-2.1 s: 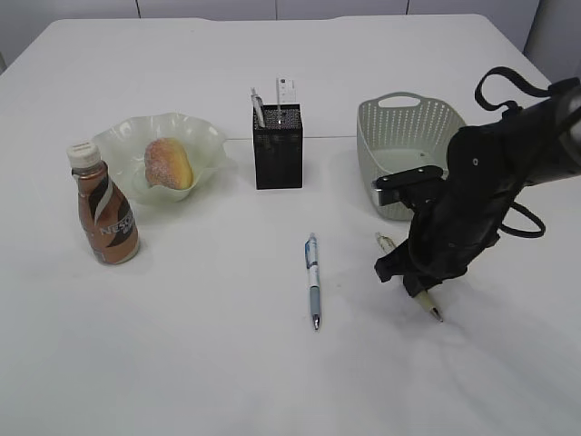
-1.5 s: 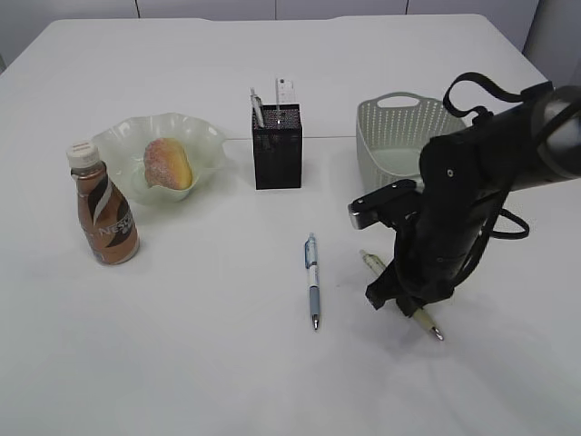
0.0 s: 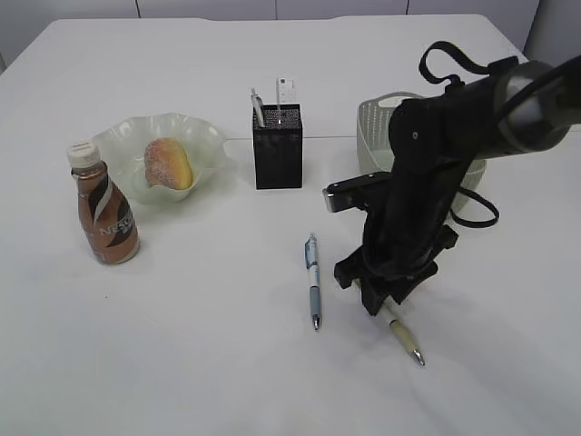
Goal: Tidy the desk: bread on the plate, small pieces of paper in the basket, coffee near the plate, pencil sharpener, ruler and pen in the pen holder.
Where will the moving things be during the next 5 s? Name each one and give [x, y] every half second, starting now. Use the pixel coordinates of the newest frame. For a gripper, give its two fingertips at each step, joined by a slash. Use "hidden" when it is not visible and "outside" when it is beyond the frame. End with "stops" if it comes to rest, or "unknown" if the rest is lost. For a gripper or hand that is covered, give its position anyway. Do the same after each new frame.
cream pen: [389, 321] [389, 321] [390, 321] [390, 321] [392, 320] [376, 223] [359, 125] [325, 40] [296, 26] [280, 50] [276, 79]
robot's right gripper: [369, 310]/[393, 300] [367, 314]/[391, 304] [371, 320]/[394, 310] [377, 320]/[392, 312] [381, 317]/[388, 314] [376, 289]/[383, 286] [354, 133]/[362, 131] [319, 21]/[327, 19] [291, 40]/[298, 38] [275, 53]/[282, 51] [272, 84]/[278, 83]

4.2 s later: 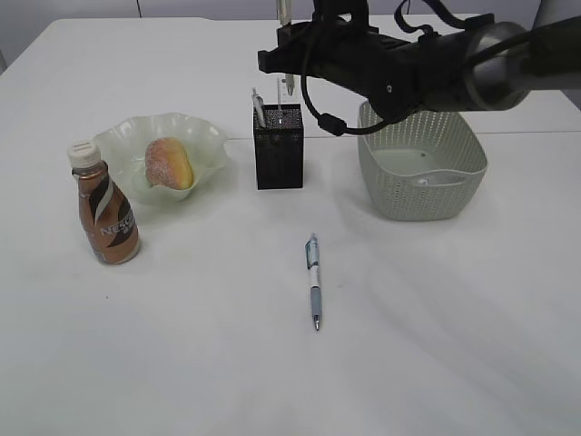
cream pen: [286, 33] [276, 61] [276, 92] [273, 134] stops
robot's left gripper: outside outside outside outside outside outside outside outside/[2, 100] outside/[1, 188] outside outside
robot's right gripper: [282, 40]/[289, 38] [272, 62]/[279, 61] [272, 90]/[279, 89] [266, 92]/[285, 88] [273, 77]/[297, 71] [304, 91]/[333, 89] [305, 119]/[336, 121] [312, 153]/[344, 156] [316, 161]/[348, 164] [290, 229]/[329, 232] [298, 265]/[335, 265]

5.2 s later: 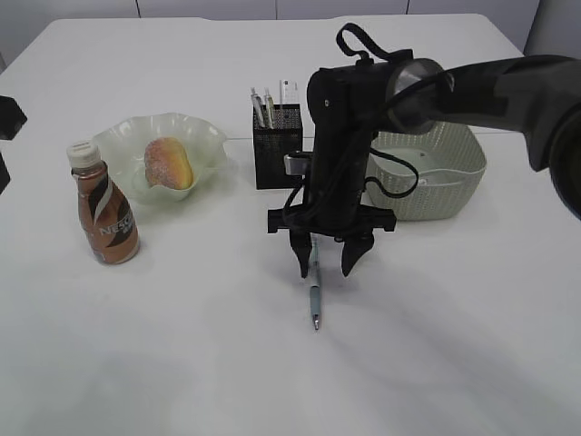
blue and white pen: [313, 281] [318, 281] [317, 281] [321, 281] [327, 281] [329, 253] [303, 161] [284, 76] [288, 45] [293, 8] [301, 8]
robot's right gripper: [303, 273]/[341, 272] [310, 278]/[347, 275] [307, 280]/[340, 278] [308, 283]/[339, 281] [326, 280]/[332, 279] [329, 258]/[335, 256] [297, 159]/[303, 157] [273, 63]/[279, 61] [270, 33]/[276, 30] outside [304, 6]/[309, 6]

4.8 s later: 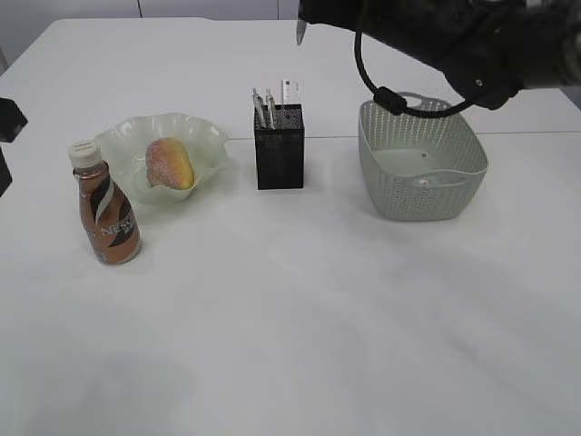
blue and white pen: [304, 0] [295, 21] [289, 52] [289, 59] [289, 67] [287, 105] [286, 130] stops
robot's left gripper: outside outside/[1, 188] outside/[1, 188] outside/[4, 189] outside/[4, 189] outside/[5, 189] outside/[5, 189] outside/[5, 189] outside/[6, 185] outside outside
robot's right gripper: outside [294, 15]/[299, 14] [285, 50]/[289, 48] [286, 73]/[290, 71] [284, 75]/[289, 73] [279, 75]/[293, 70] [276, 79]/[296, 73] [280, 42]/[301, 31] outside outside outside

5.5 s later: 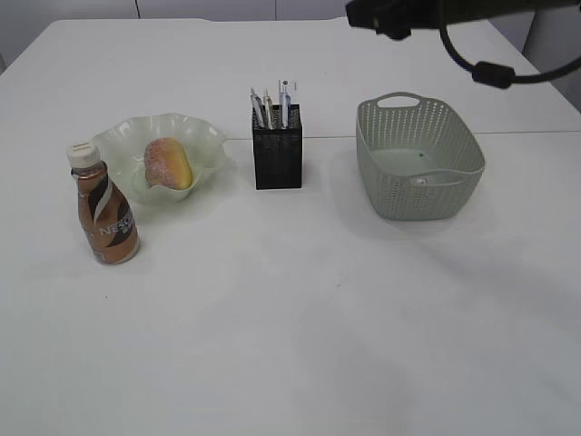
robot's right gripper: [347, 13]/[369, 2] [388, 42]/[411, 29] [448, 84]/[476, 71] [479, 100]/[510, 88] [484, 127]/[514, 113] [488, 149]/[518, 135] [490, 147]/[520, 134] [490, 149]/[519, 134] [537, 150]/[572, 141] [519, 223]/[551, 210] [504, 229]/[534, 214]

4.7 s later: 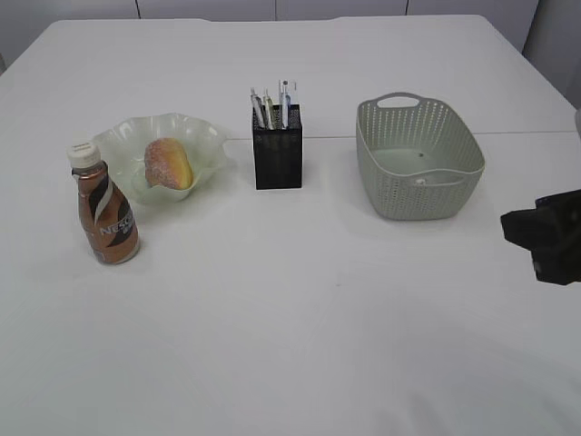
robot's right gripper: [506, 231]/[536, 217] [503, 233]/[533, 219] [531, 216]/[562, 199] outside outside outside stops

